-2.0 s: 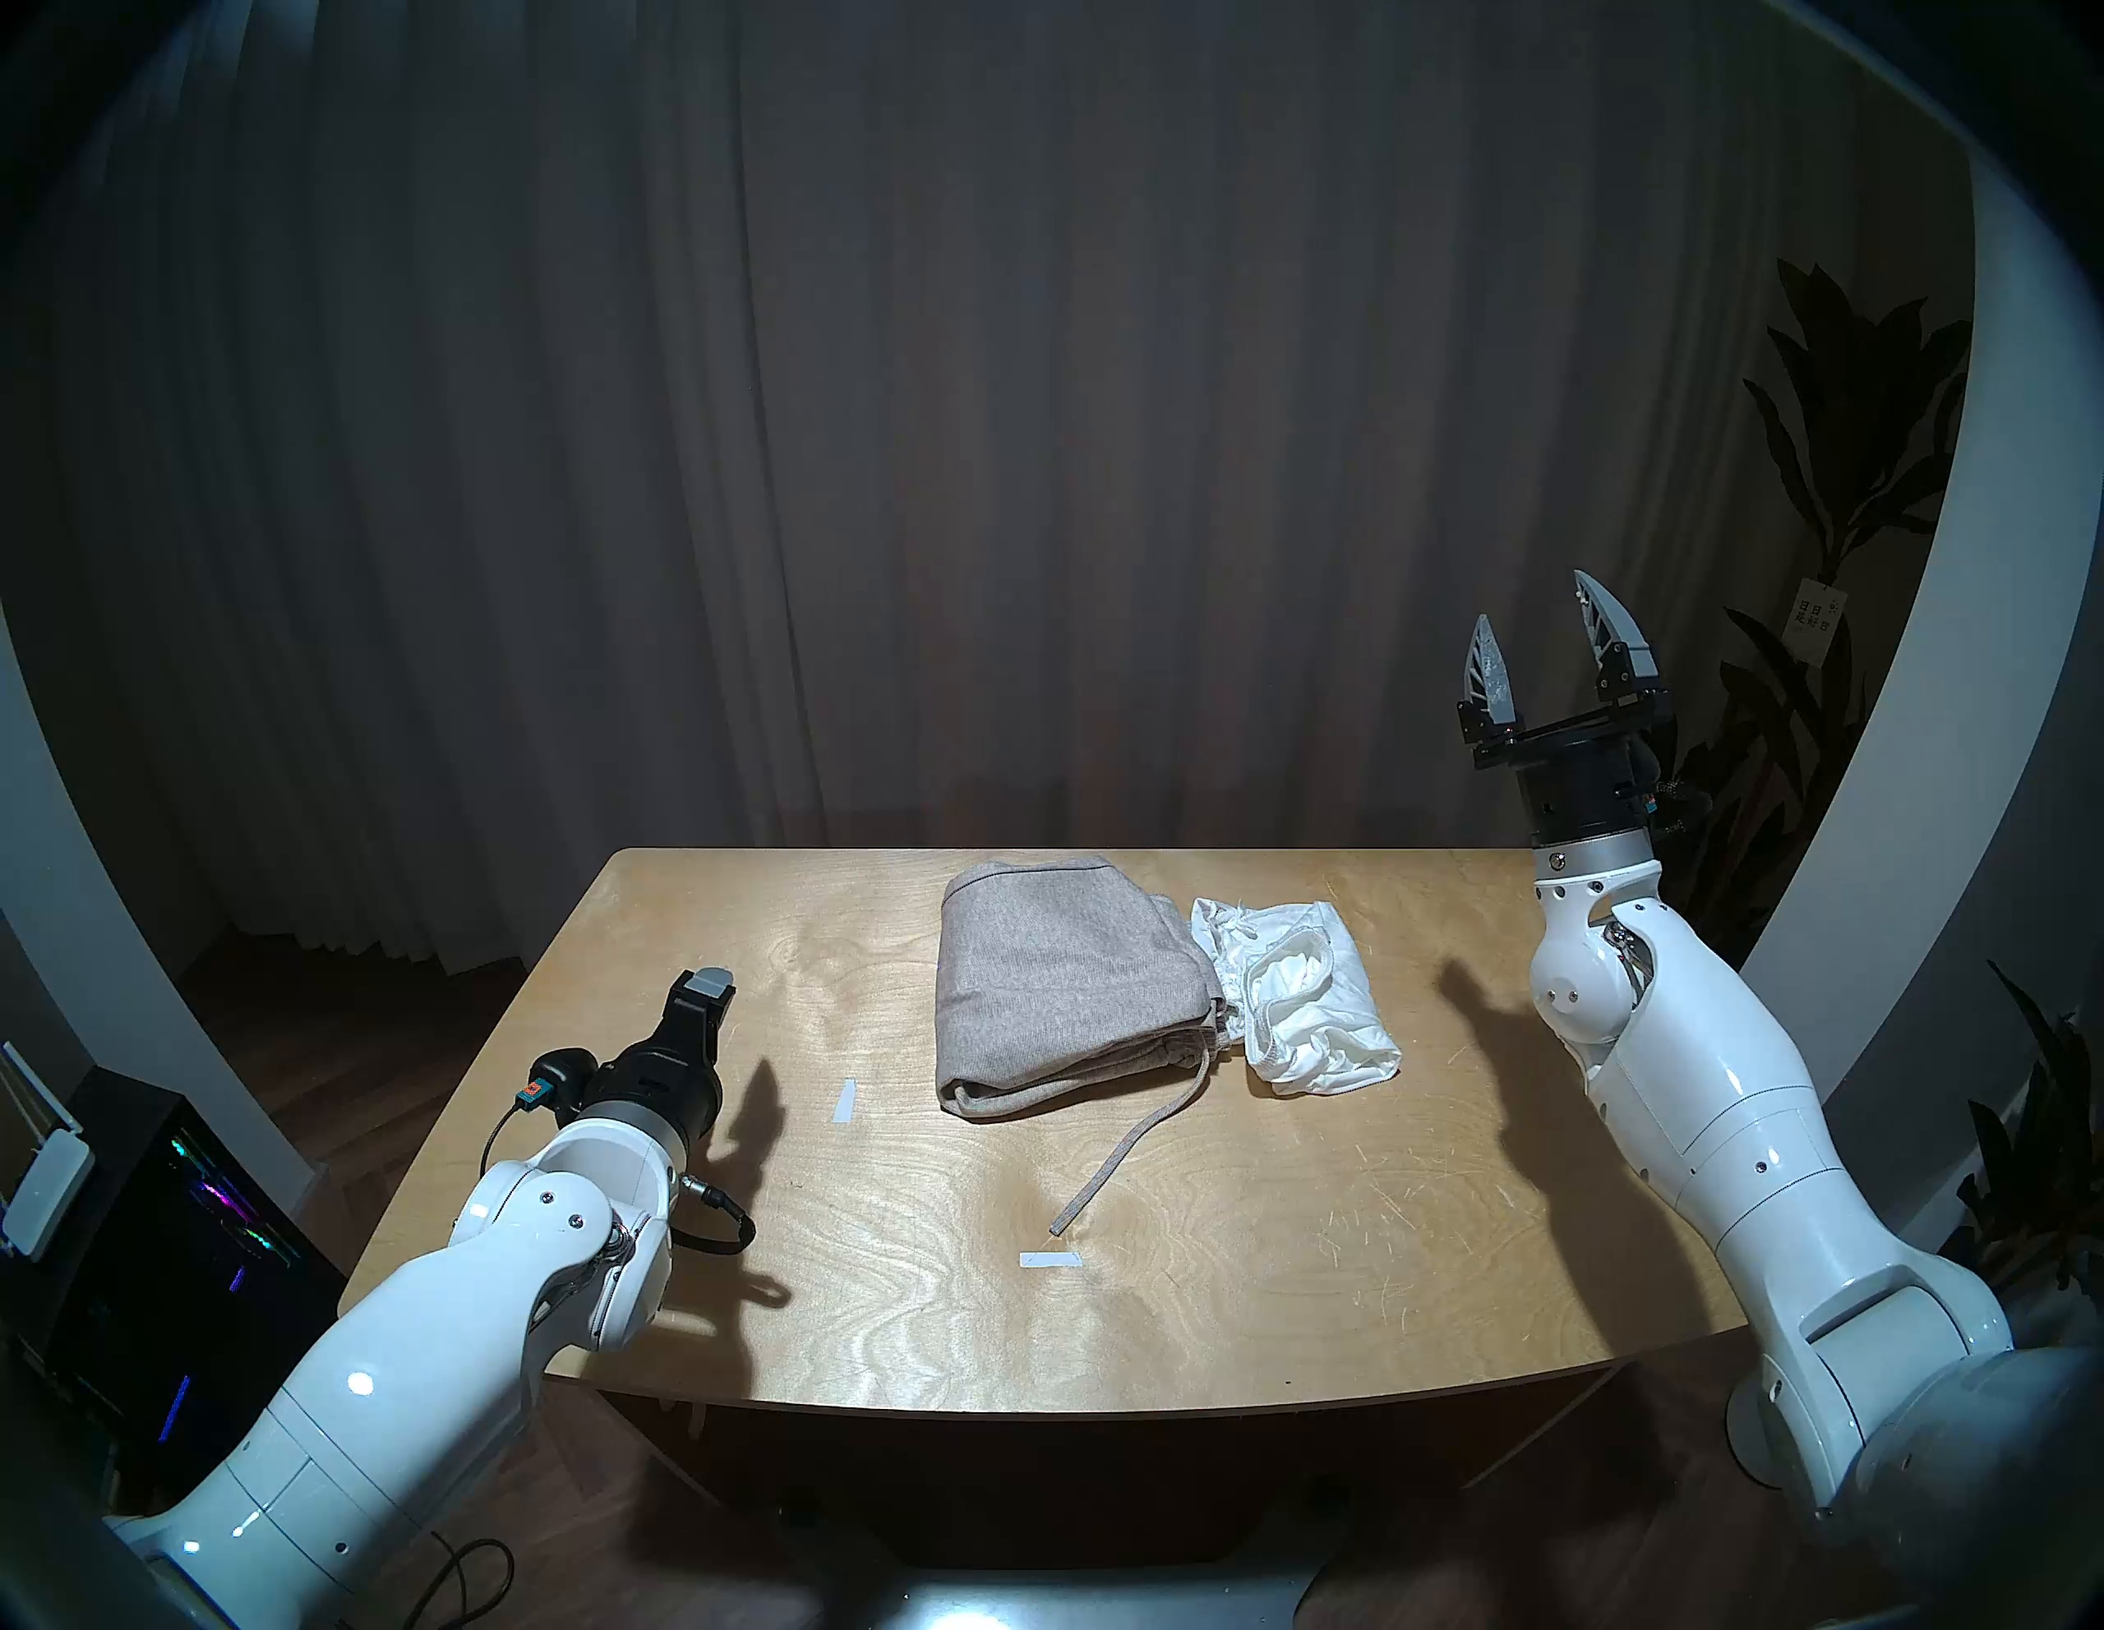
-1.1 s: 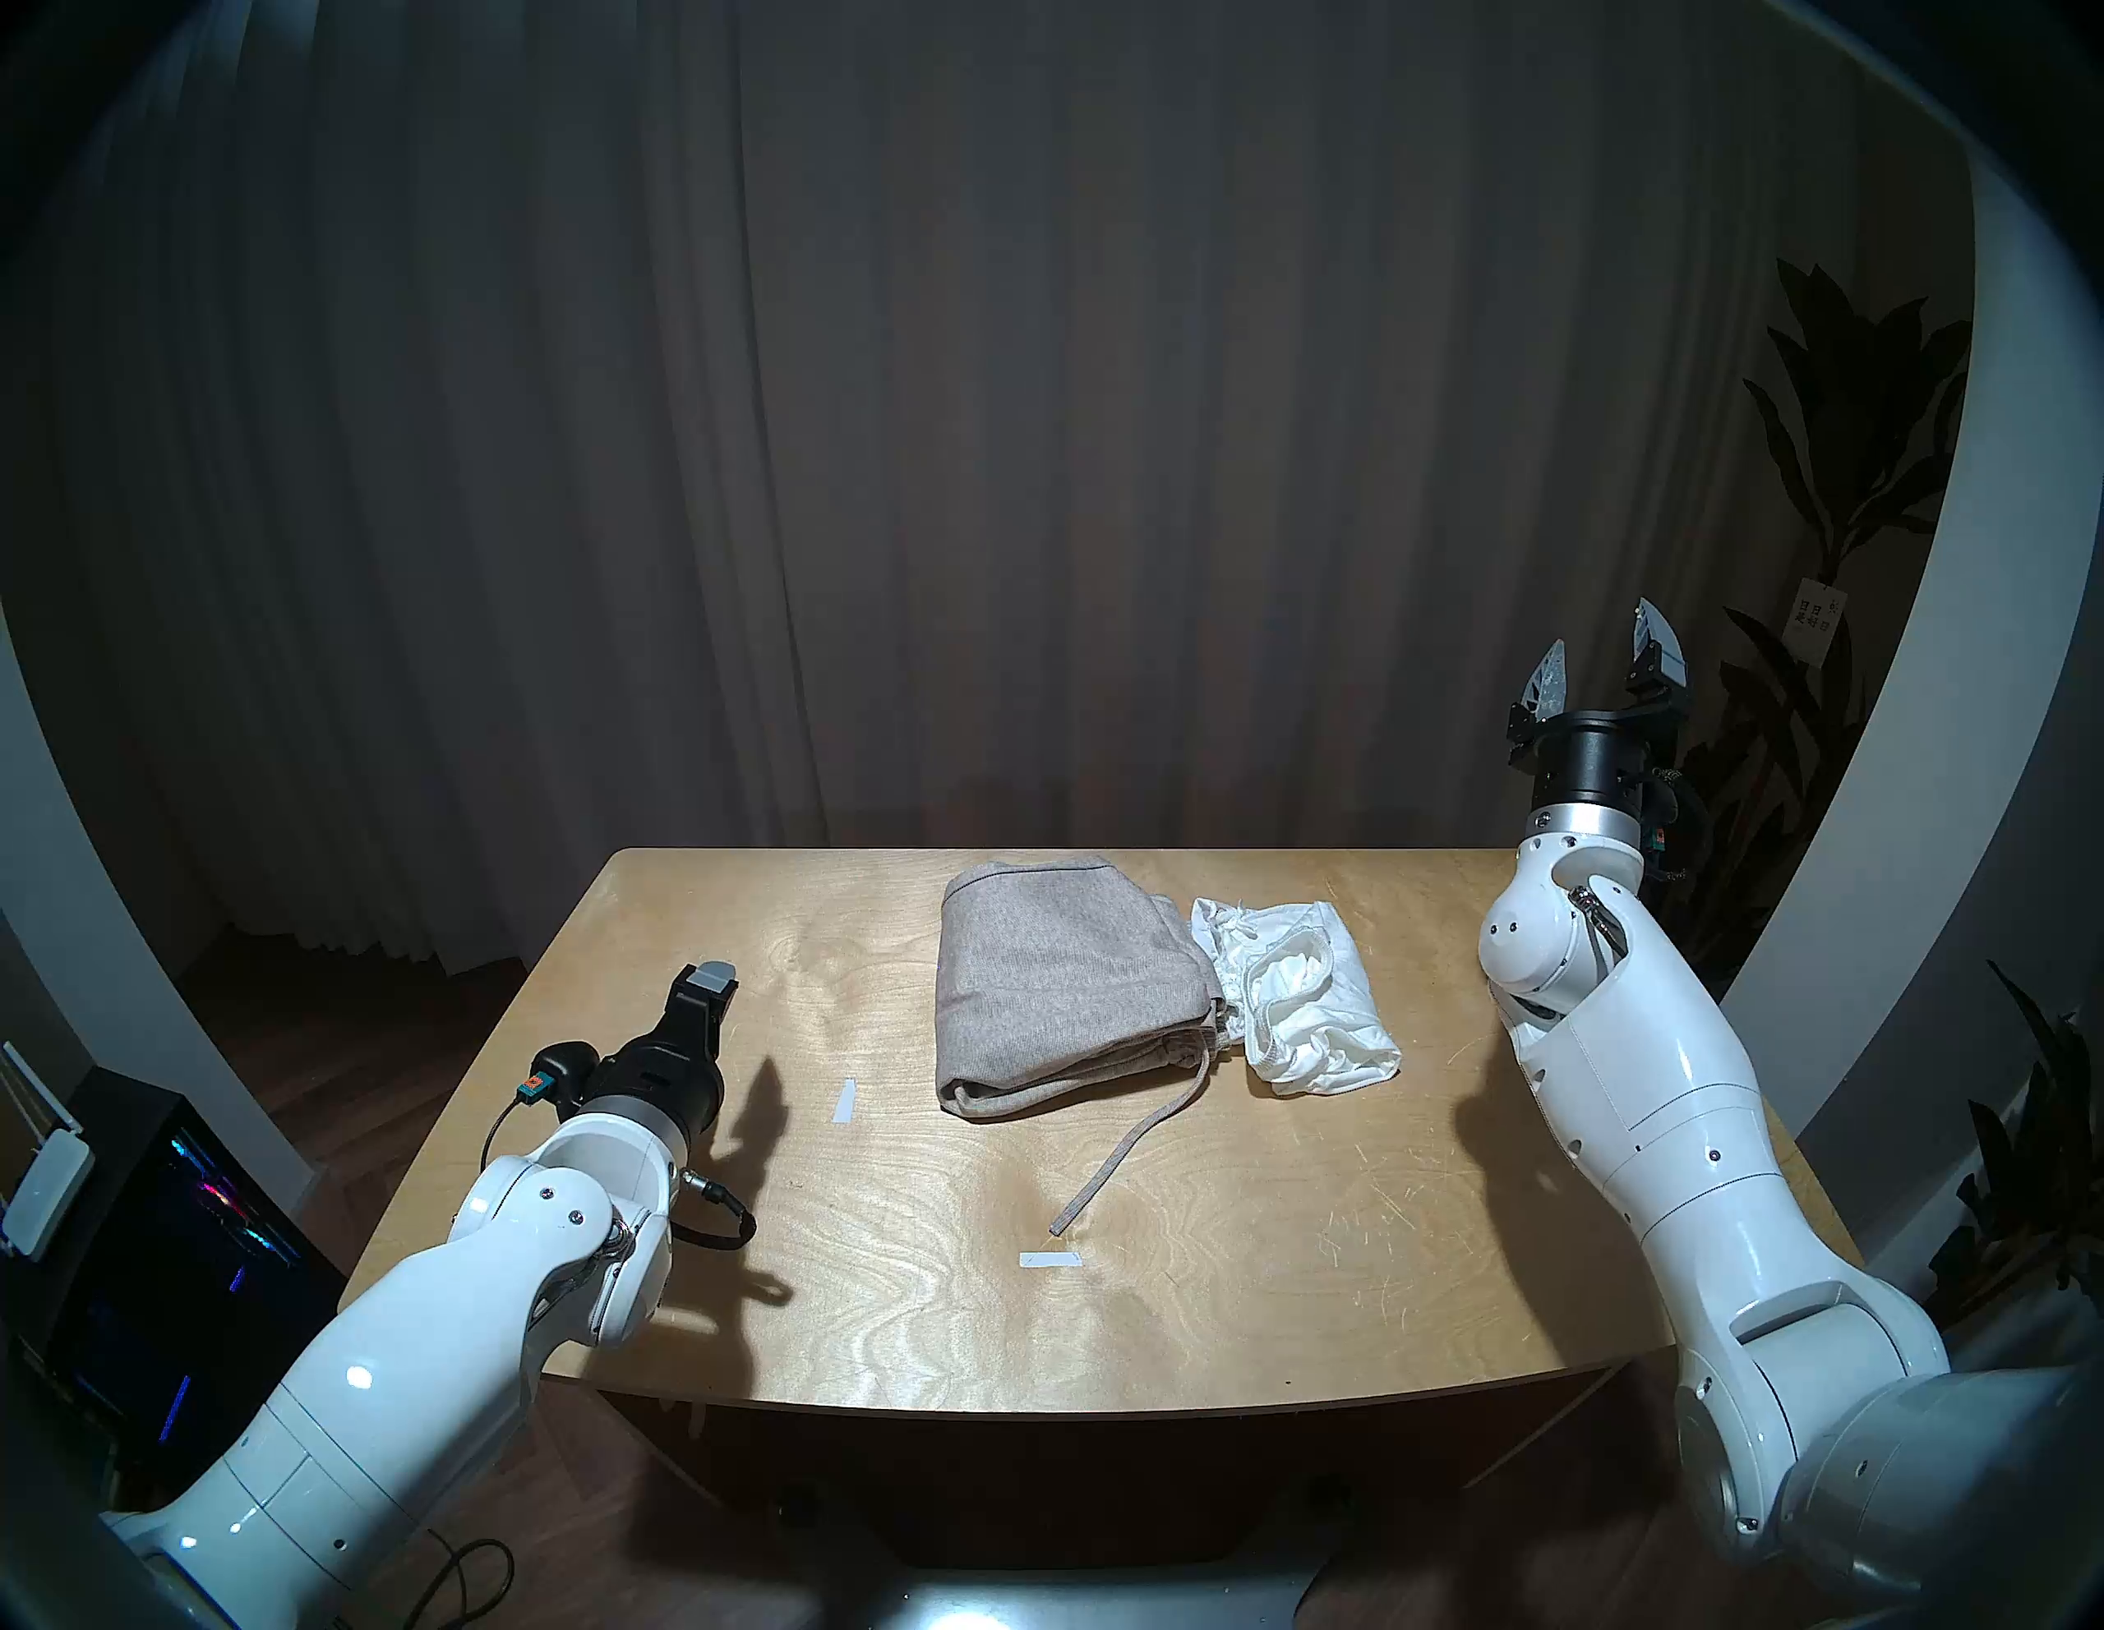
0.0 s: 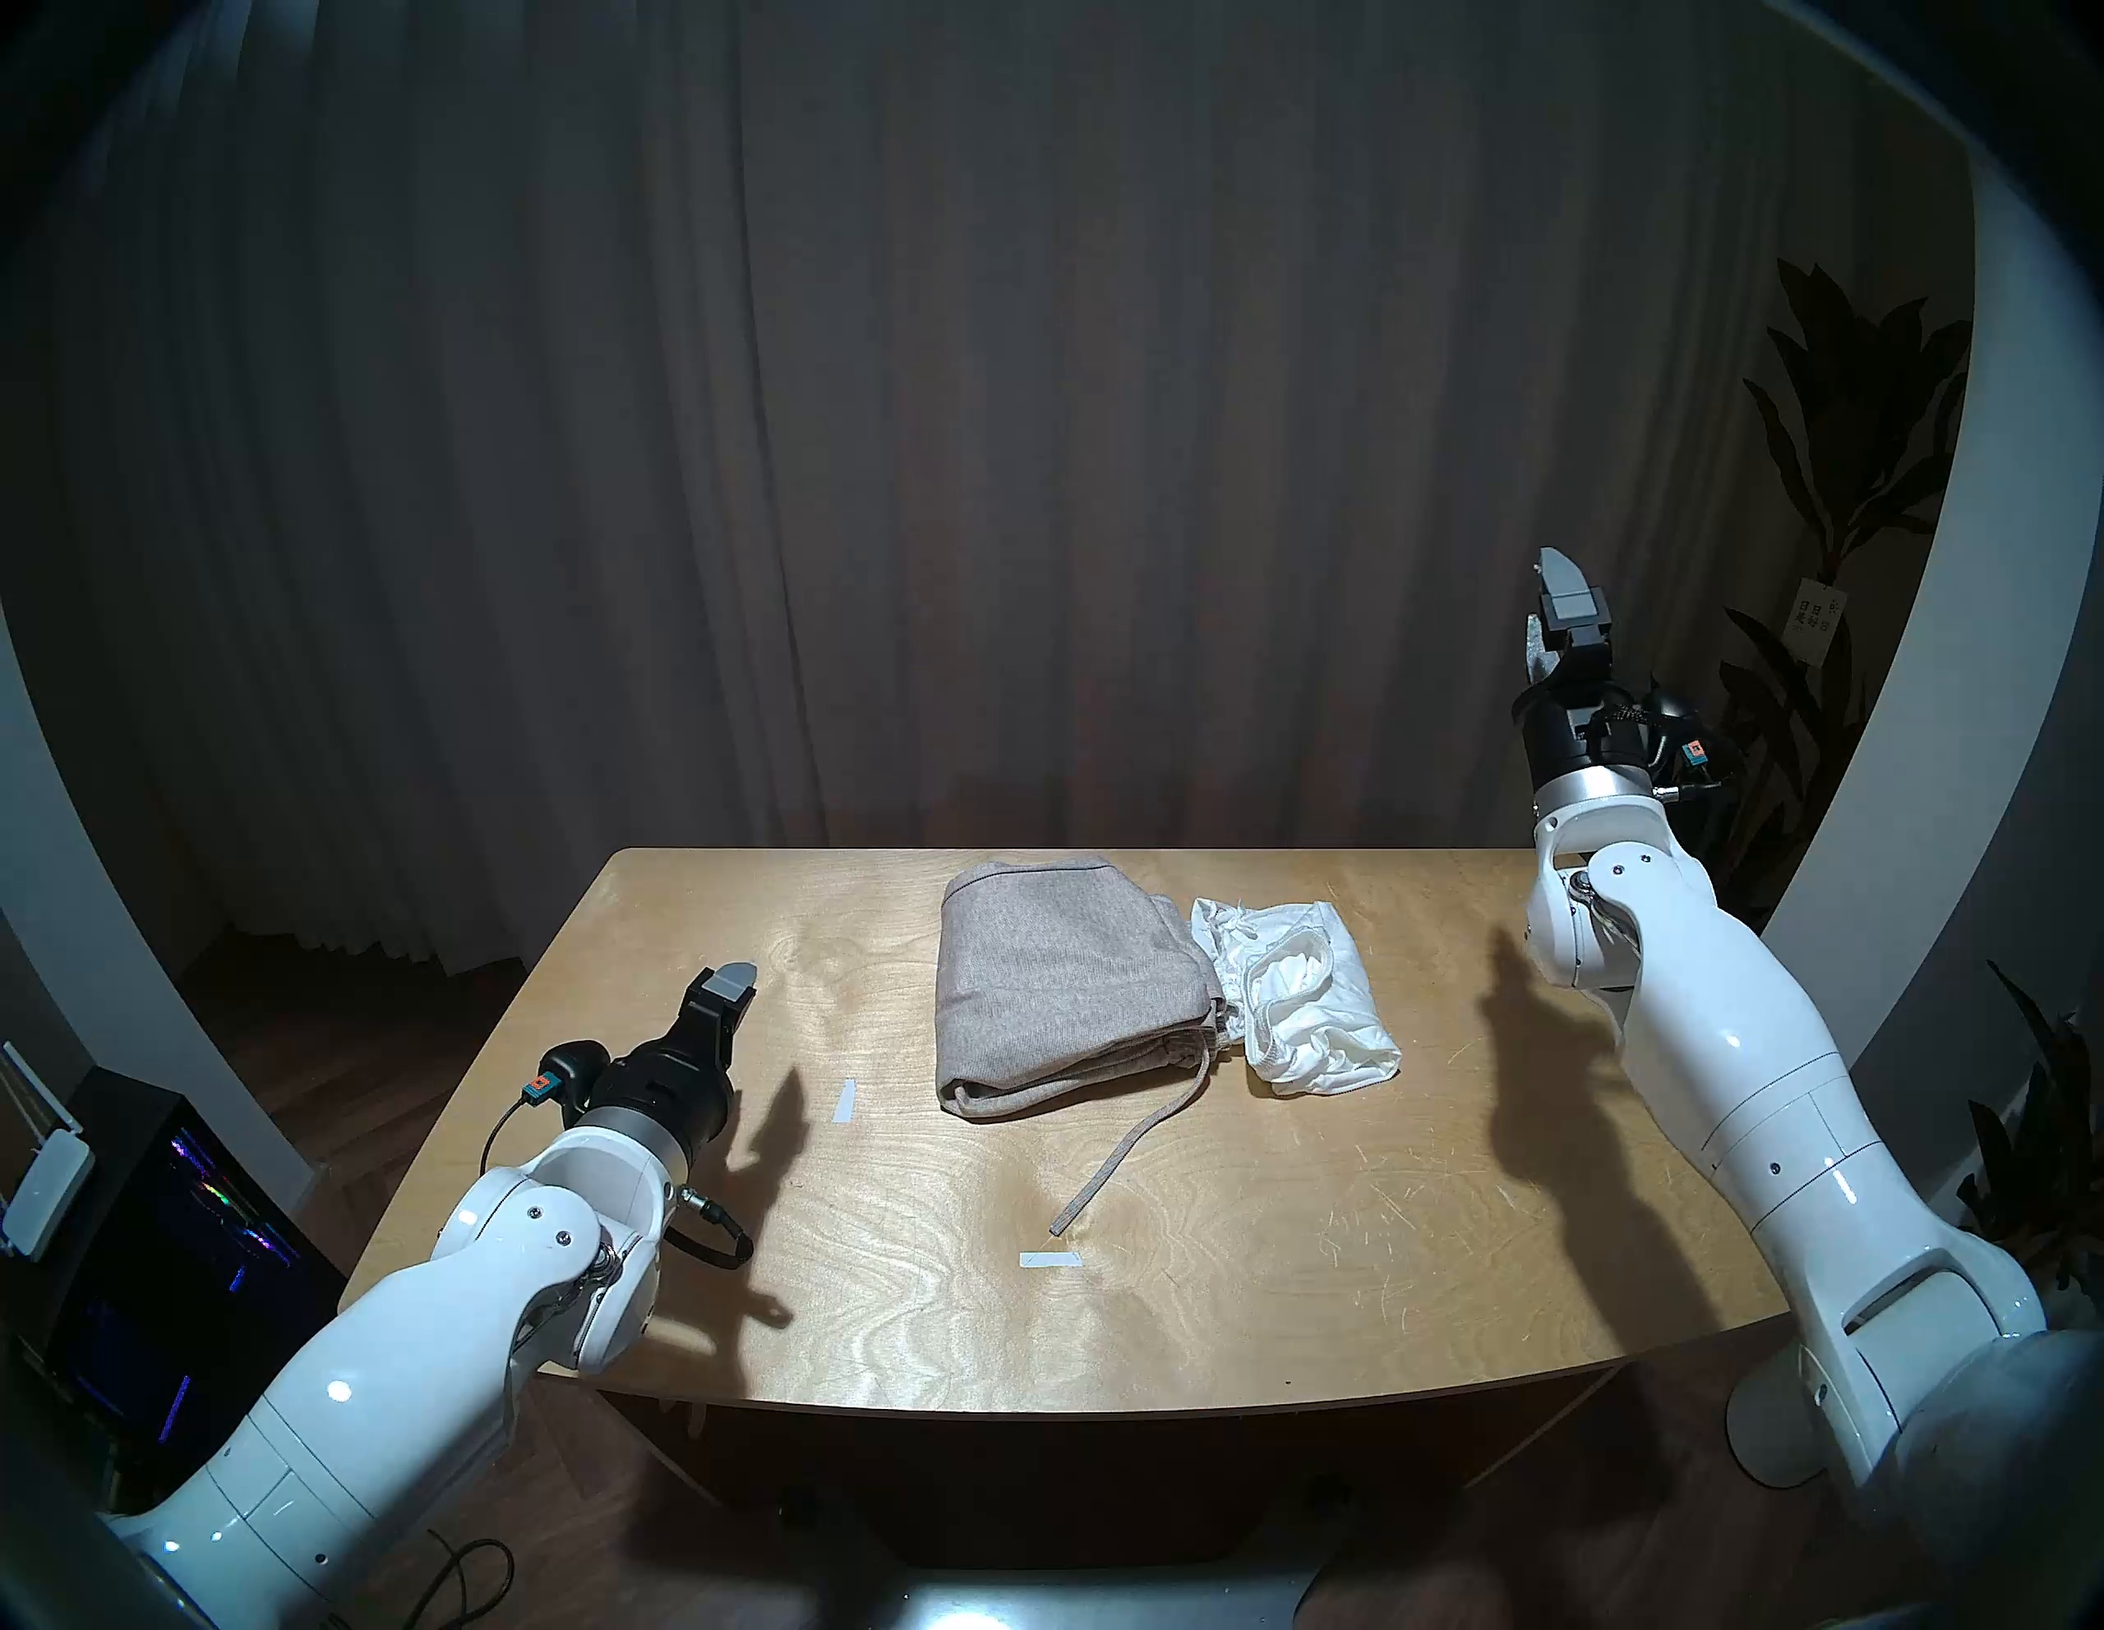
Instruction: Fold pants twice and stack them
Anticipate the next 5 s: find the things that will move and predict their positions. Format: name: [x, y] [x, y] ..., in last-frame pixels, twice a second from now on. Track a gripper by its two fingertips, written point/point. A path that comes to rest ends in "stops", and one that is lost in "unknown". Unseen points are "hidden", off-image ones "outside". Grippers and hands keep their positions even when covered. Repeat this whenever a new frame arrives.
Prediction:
robot's left gripper: [726, 1047]/[755, 972] [727, 1042]/[756, 967] [755, 1043]/[786, 970] [756, 1037]/[787, 964] [757, 1026]/[788, 953] [777, 1028]/[809, 956] [782, 1022]/[814, 951] [786, 1024]/[822, 953] [792, 1020]/[827, 950] [797, 1027]/[831, 954] [816, 1039]/[848, 964]
robot's right gripper: [1541, 609]/[1559, 545] [1535, 609]/[1530, 561] [1483, 667]/[1467, 638] [1509, 718]/[1484, 705] [1490, 714]/[1470, 708] [1474, 827]/[1442, 865] [1491, 767]/[1446, 808] [1451, 856]/[1414, 925] [1468, 835]/[1423, 899] [1485, 877]/[1431, 917] [1470, 887]/[1426, 880]

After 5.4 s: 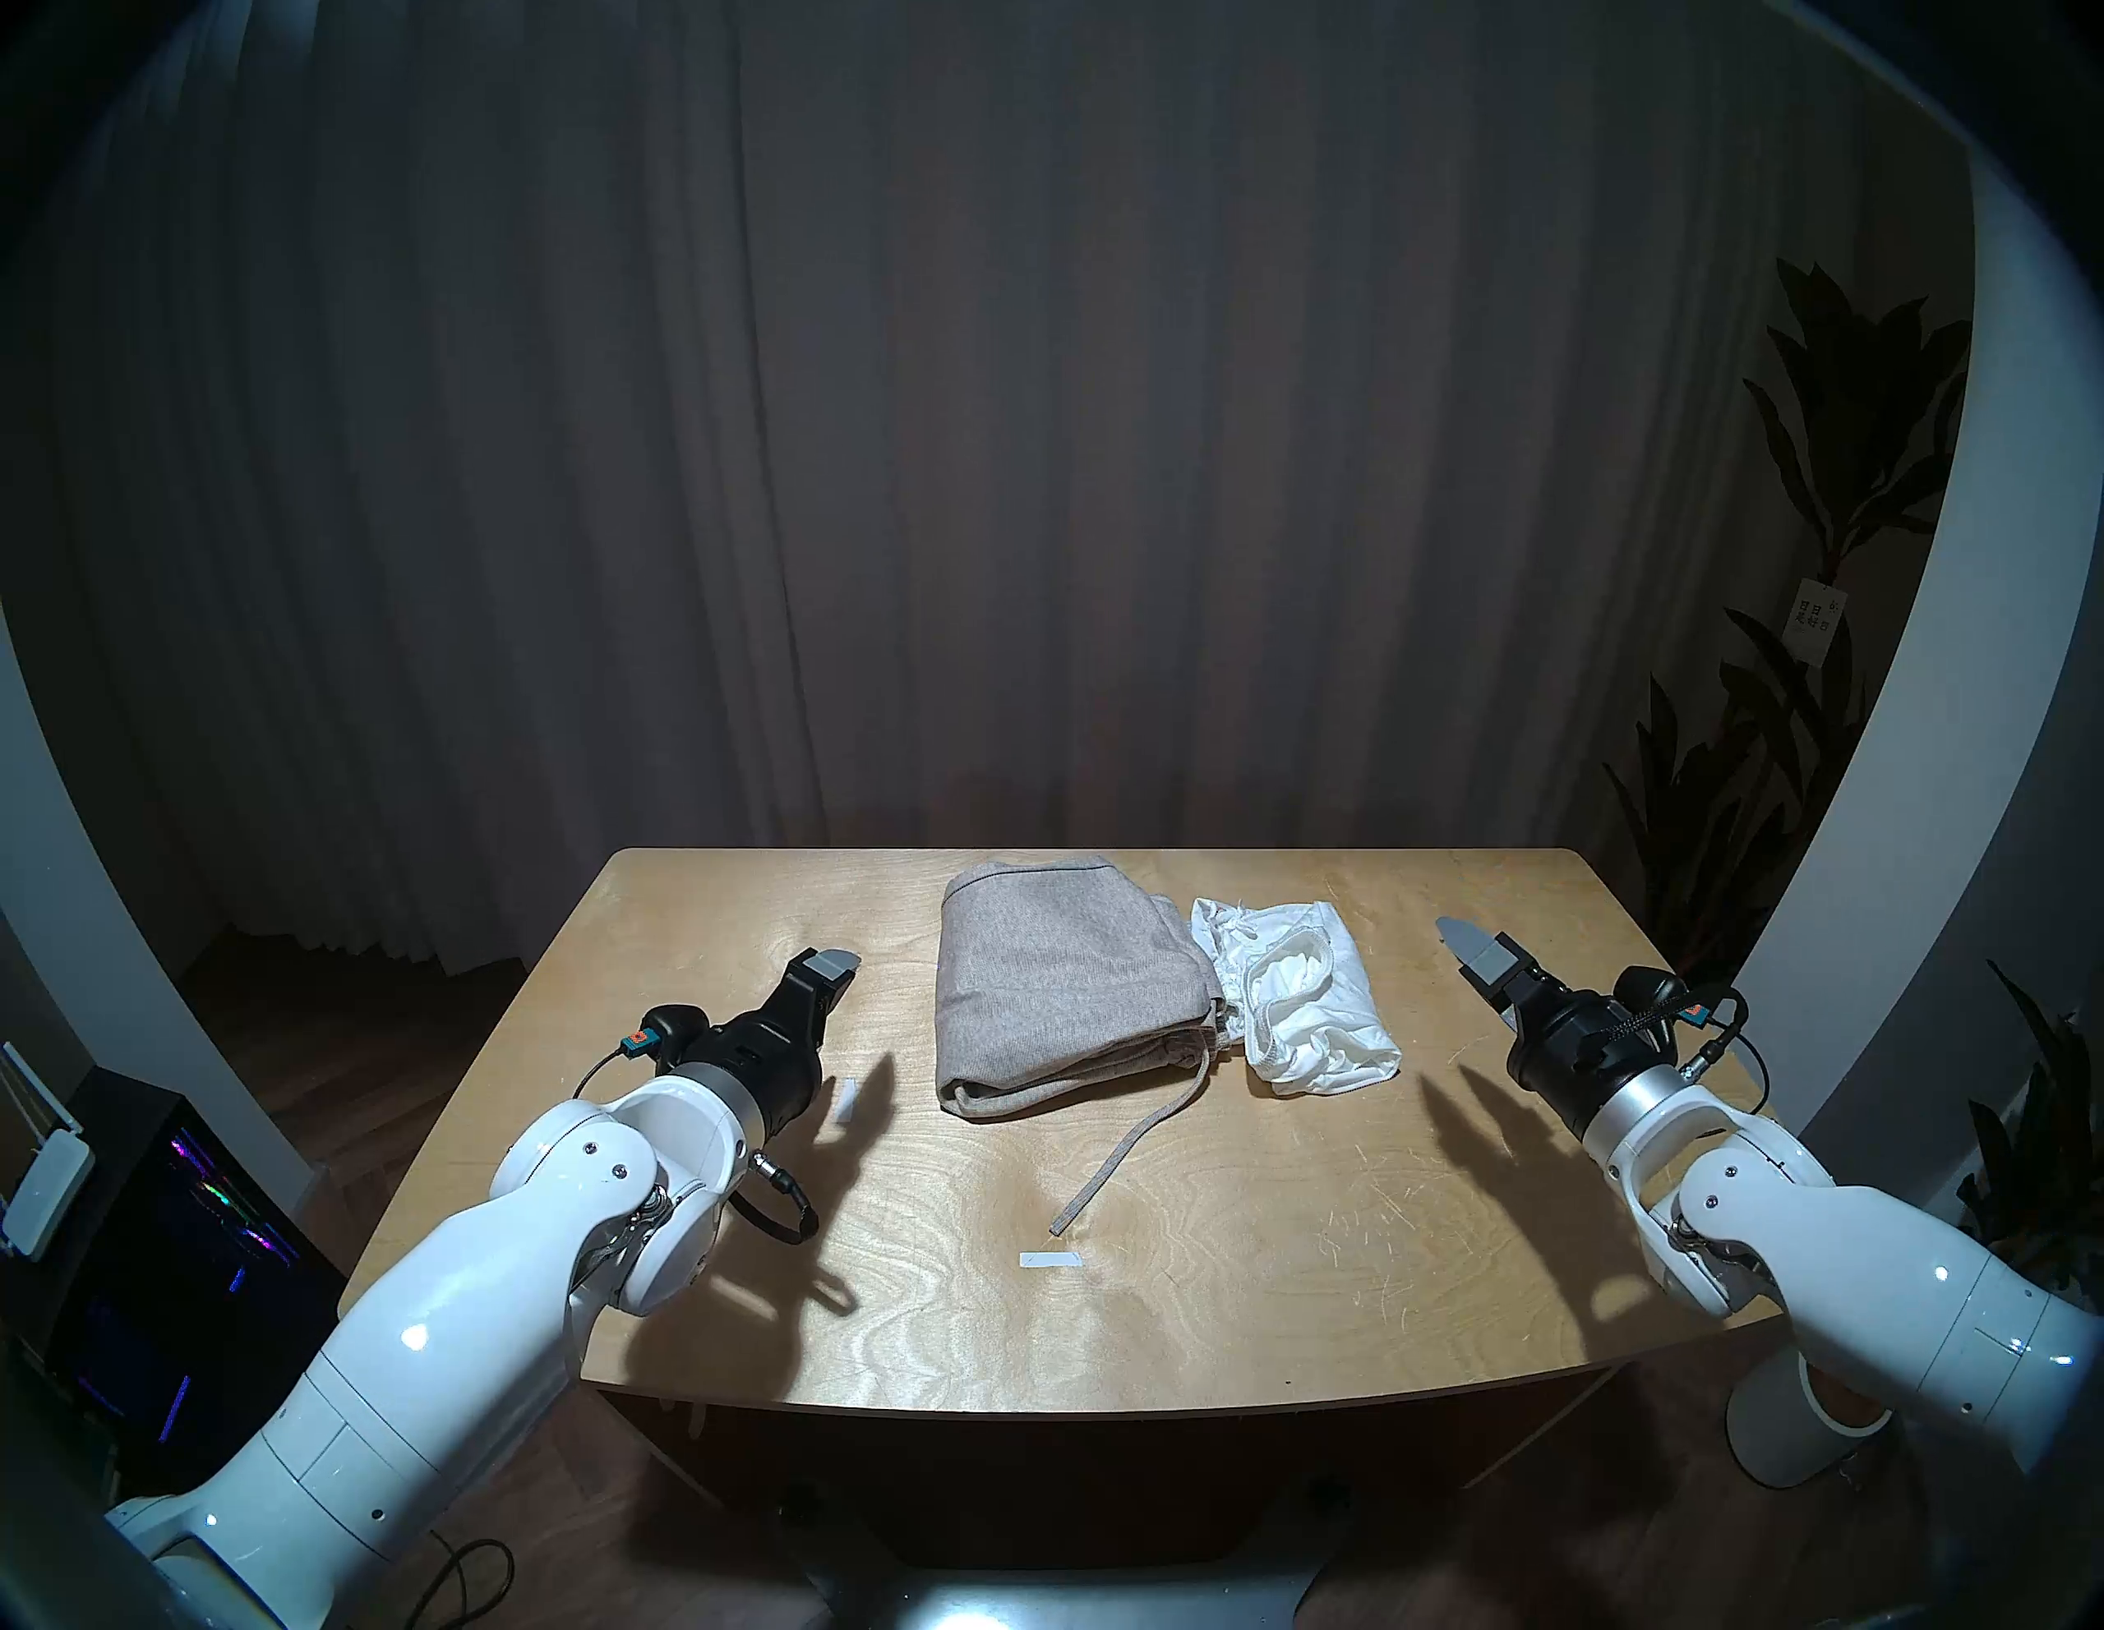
robot's left gripper: [826, 1040]/[859, 965] [845, 1063]/[870, 983] [912, 1112]/[941, 1032] [908, 1099]/[943, 1025] [958, 1091]/[1001, 1027] [971, 1083]/[1013, 1023] [982, 1068]/[1018, 1009] [993, 1052]/[1022, 995] stops
robot's right gripper: [1469, 963]/[1436, 919] [1417, 983]/[1413, 902] [1395, 1003]/[1415, 906] [1342, 1009]/[1369, 912] [1267, 1037]/[1298, 946] [1222, 1031]/[1254, 943] [1199, 1047]/[1226, 964] [1184, 1049]/[1207, 969] [1166, 1028]/[1187, 950] [1191, 1031]/[1214, 952] [1219, 1040]/[1239, 962]

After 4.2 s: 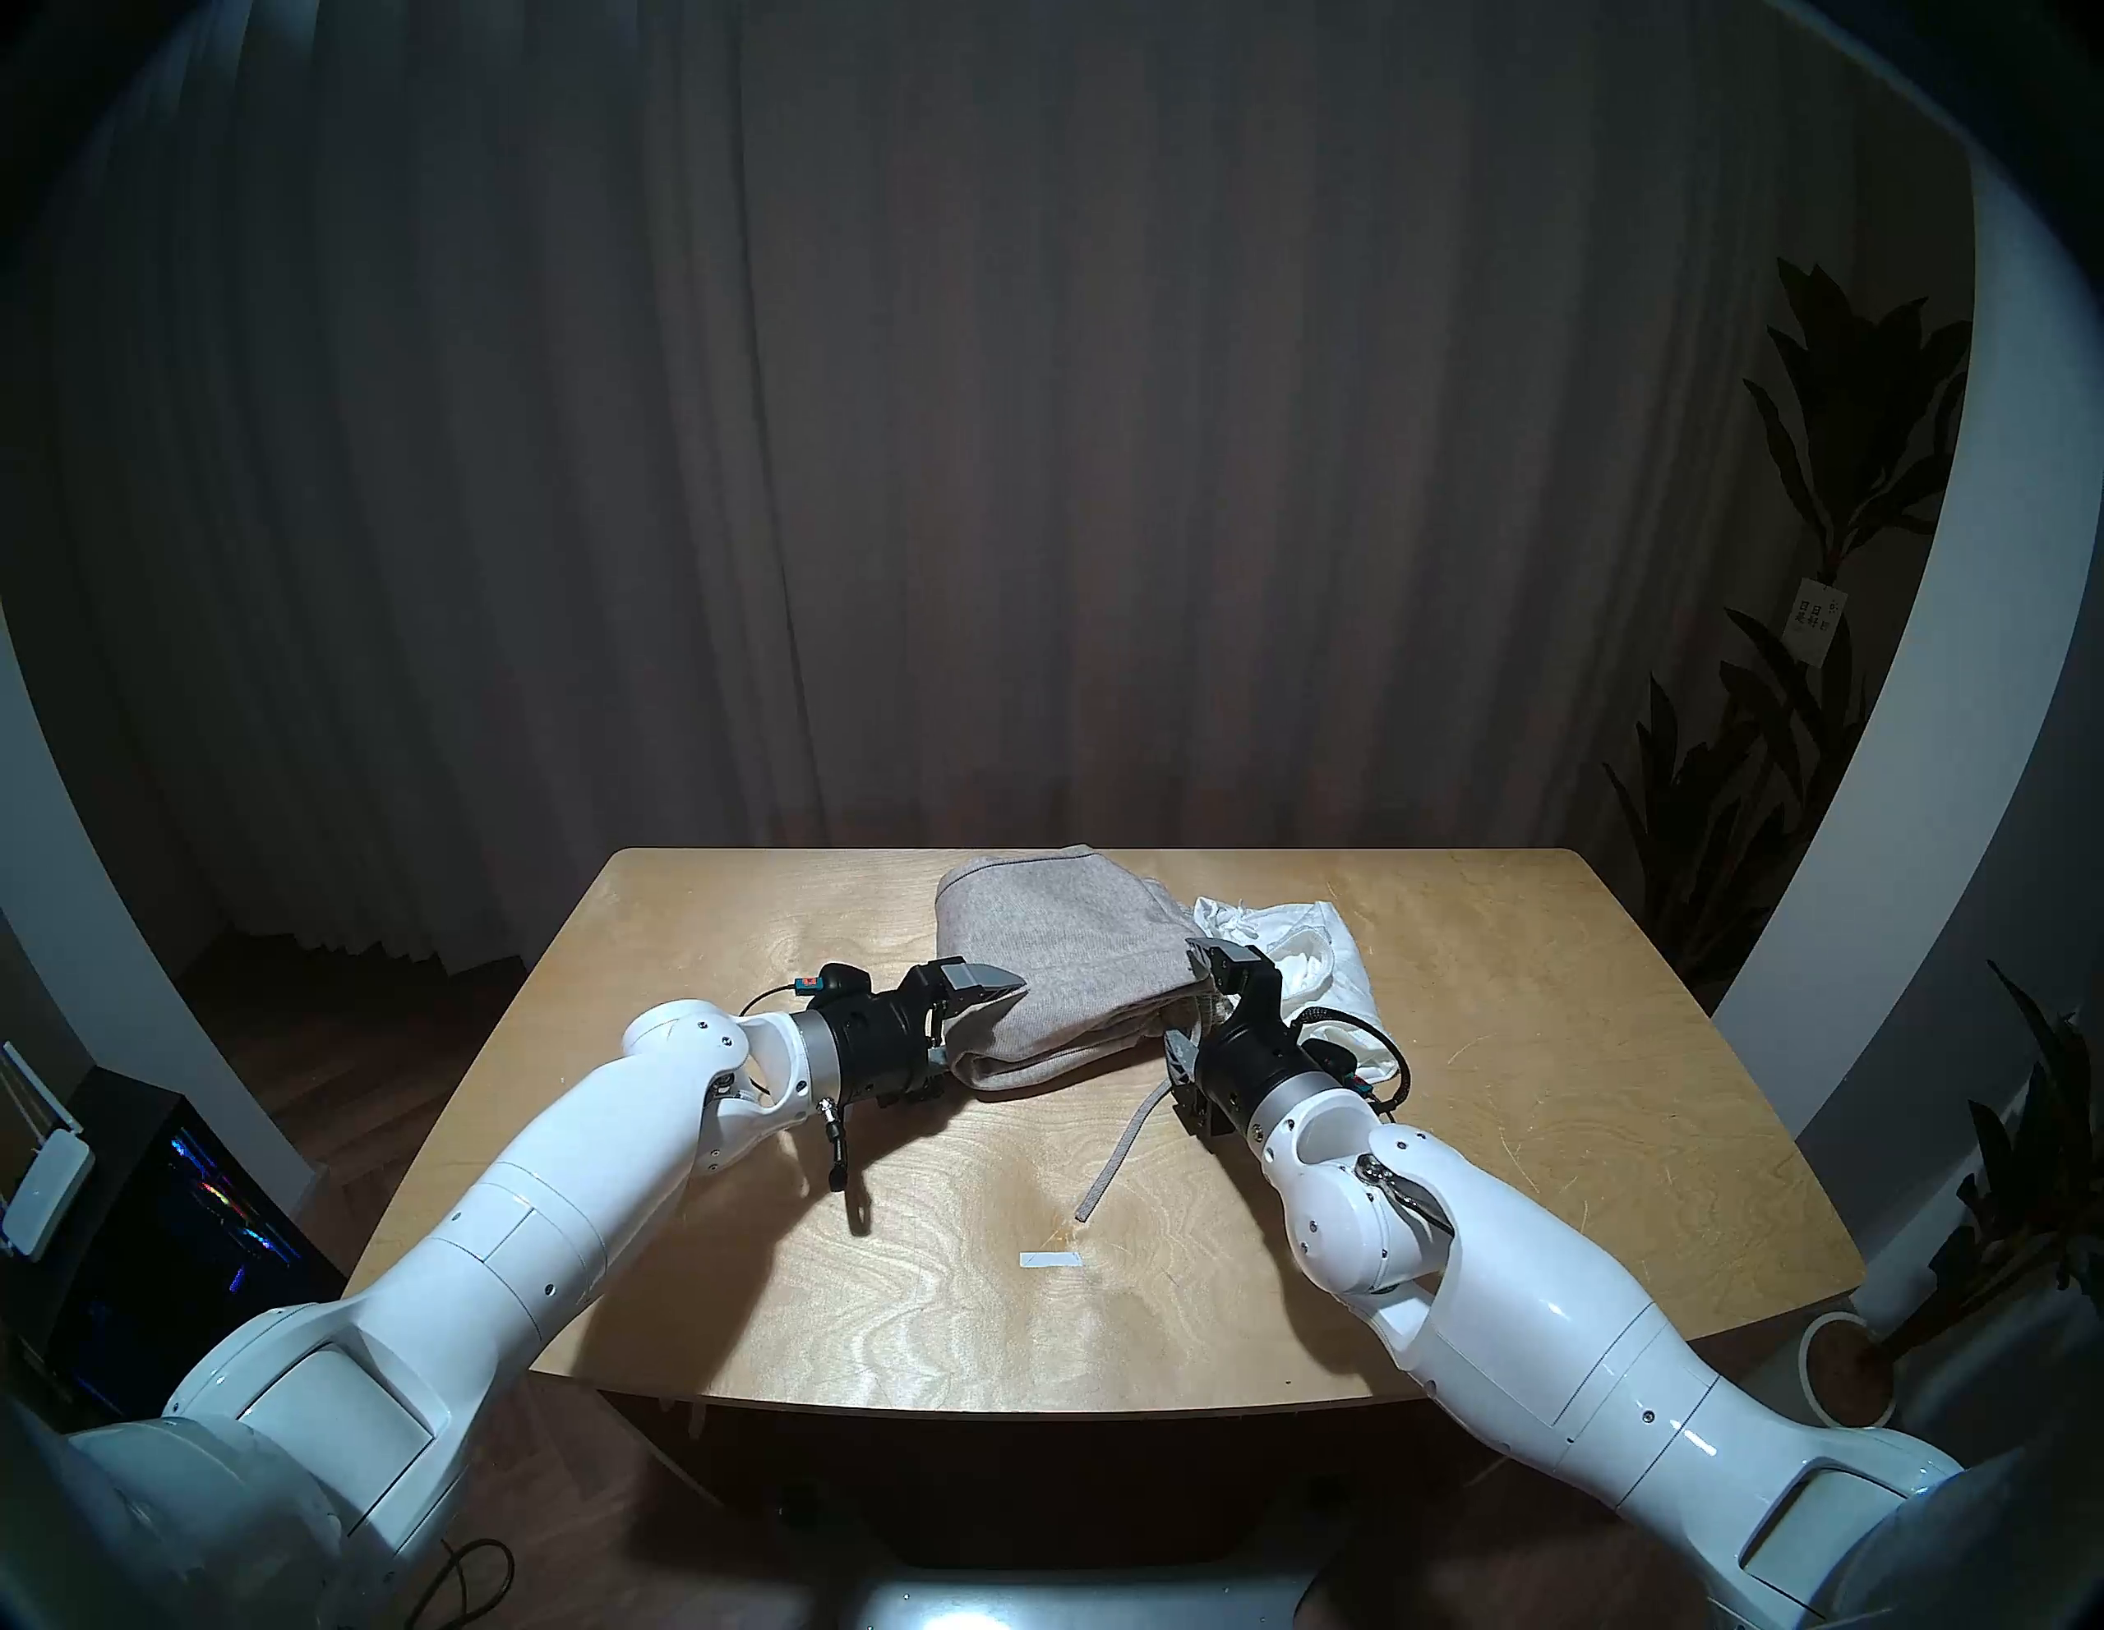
robot's right gripper: [1161, 1020]/[1183, 942] [1208, 1041]/[1230, 962] [1220, 1039]/[1238, 961] [1194, 1019]/[1208, 944] [1162, 1021]/[1172, 947] [1164, 1016]/[1173, 943] [1173, 1011]/[1178, 945] [1168, 1009]/[1170, 944] [1160, 1000]/[1160, 930] [1143, 1008]/[1140, 937] [1140, 984]/[1139, 969]

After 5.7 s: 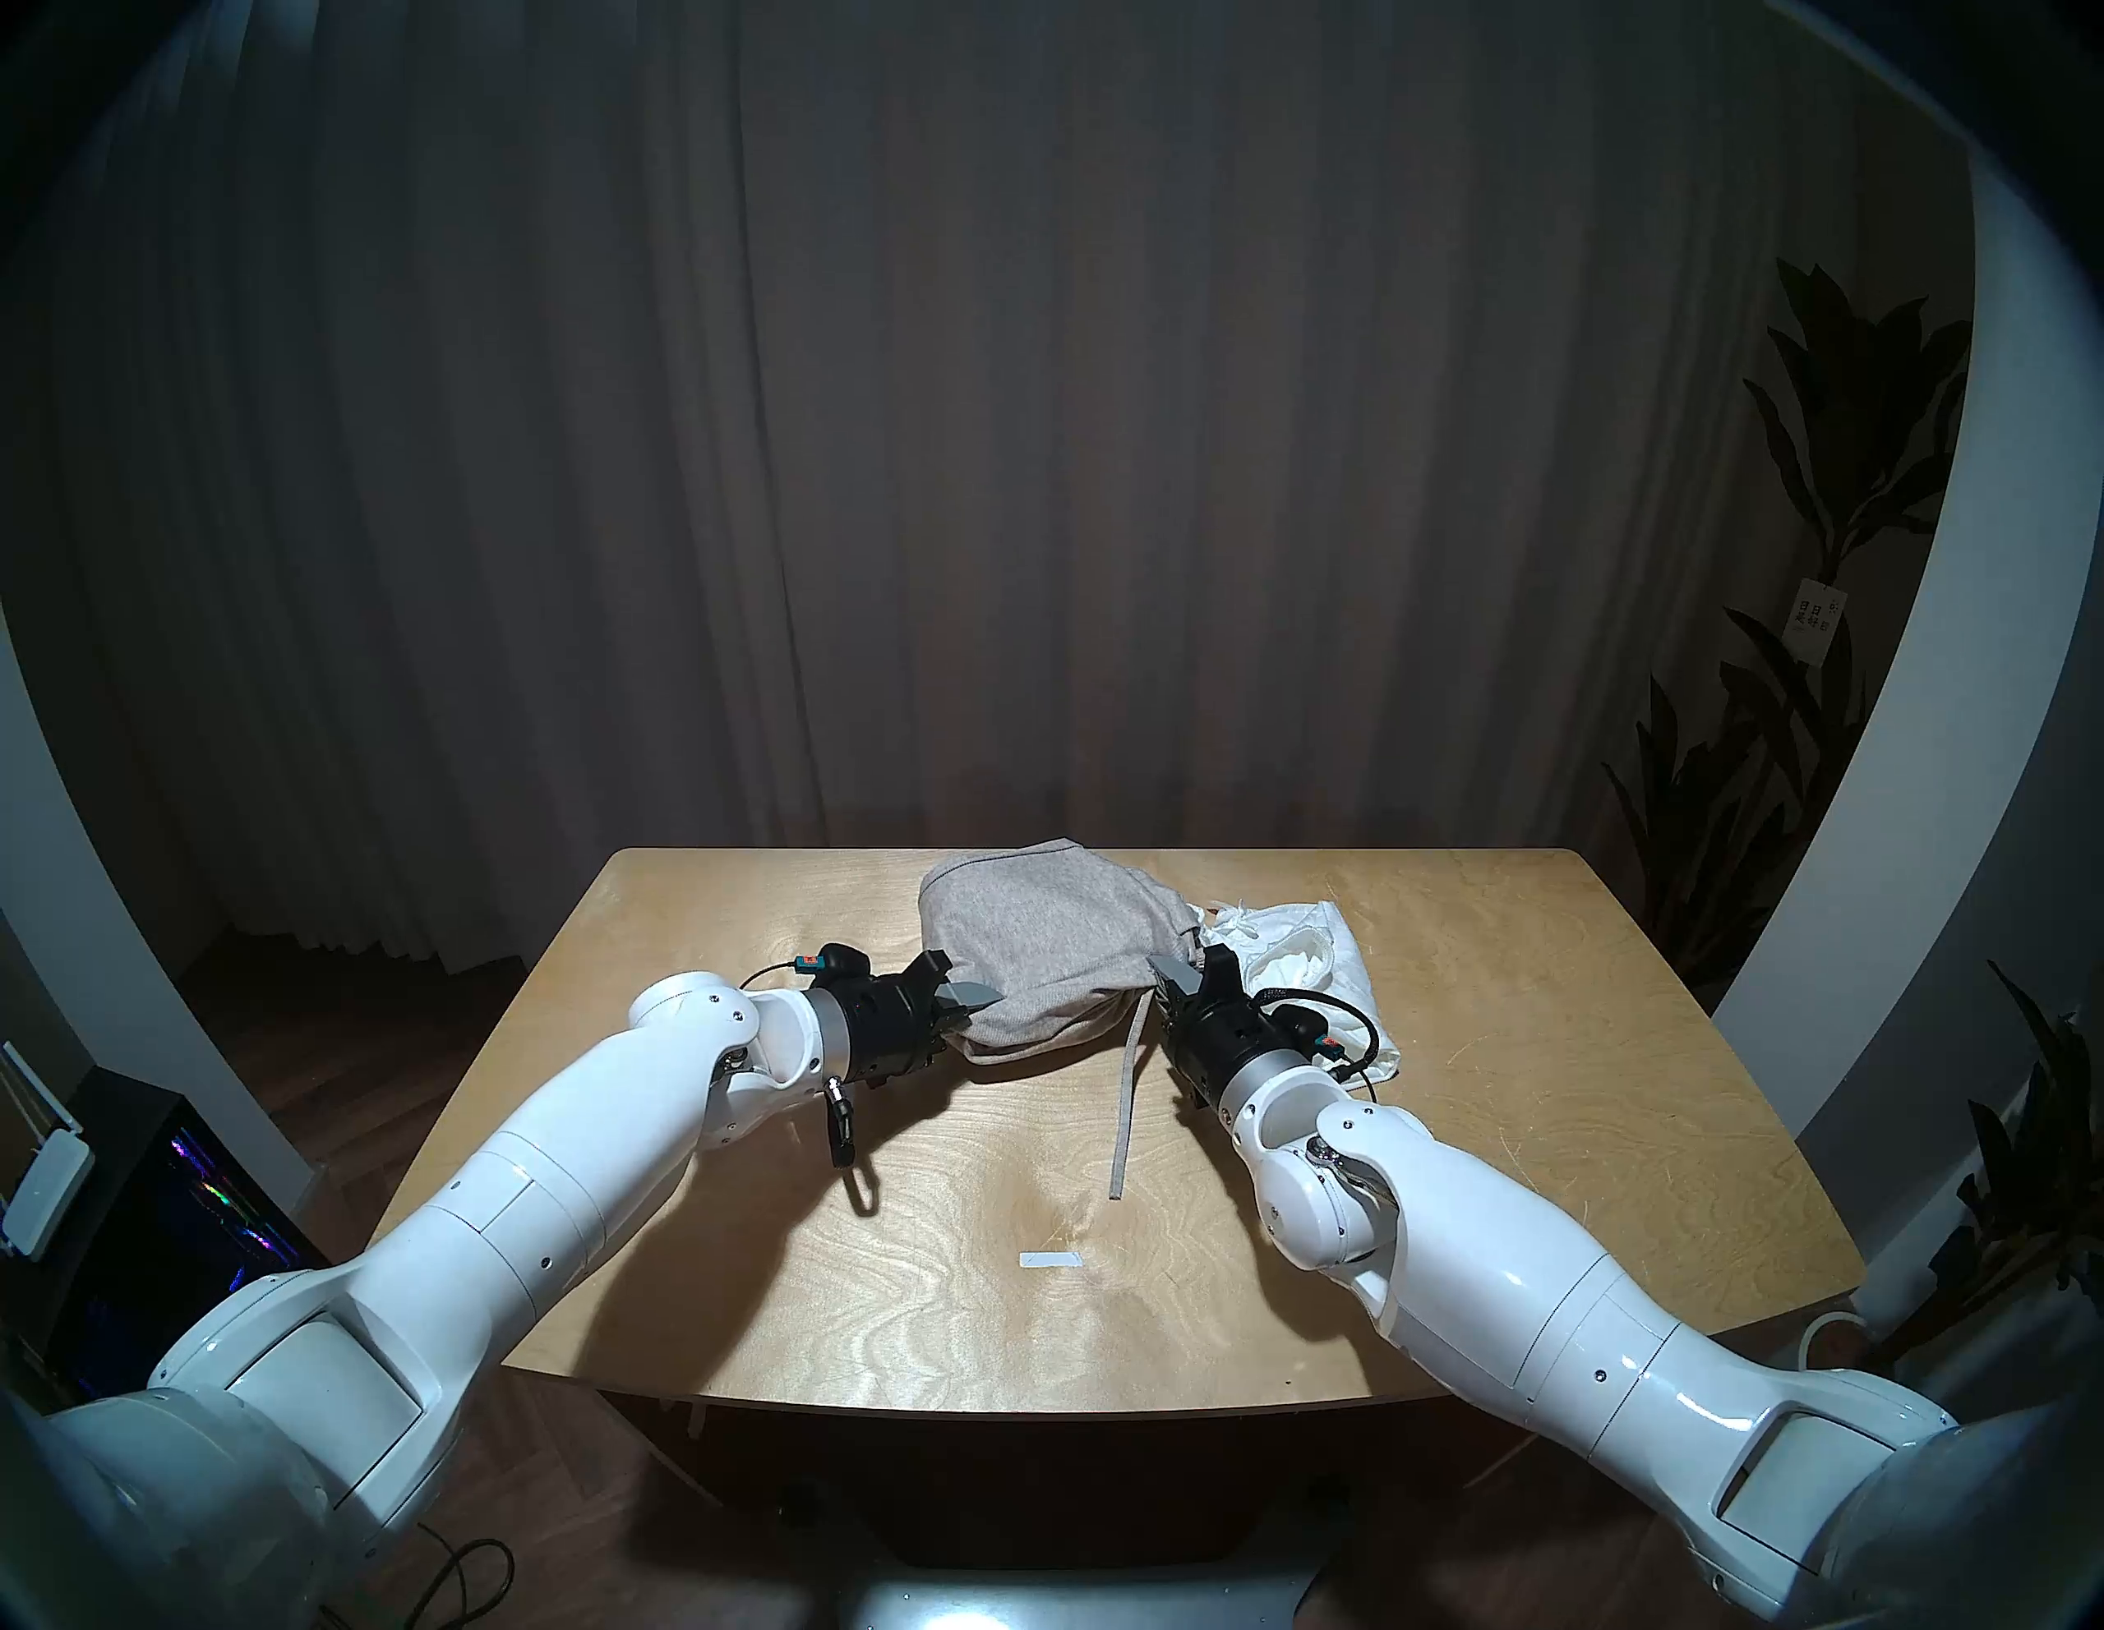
folded gray drawstring pants: [1052, 950] [1066, 928] [1079, 902] [1090, 876] [1099, 847] [1120, 818] [1154, 799] [1197, 805] [1226, 828] [1266, 868] [1288, 902]
robot's left gripper: [998, 1009]/[1002, 1004] [999, 957]/[1003, 951] [1002, 916]/[1006, 911] [1012, 867]/[1015, 862] [1023, 818]/[1027, 813] [1039, 772]/[1043, 767] [1086, 759]/[1090, 754] [1135, 759]/[1139, 754] [1161, 786]/[1165, 782] [1200, 849]/[1204, 846] [1213, 904]/[1217, 901]
robot's right gripper: [1148, 961]/[1148, 959] [1157, 918]/[1158, 915] [1167, 862]/[1167, 859] [1181, 816]/[1181, 813] [1197, 766]/[1197, 764] [1219, 718]/[1219, 716] [1262, 701]/[1263, 699] [1310, 710]/[1311, 708] [1338, 737]/[1339, 735] [1373, 799]/[1373, 797] [1397, 851]/[1398, 849]

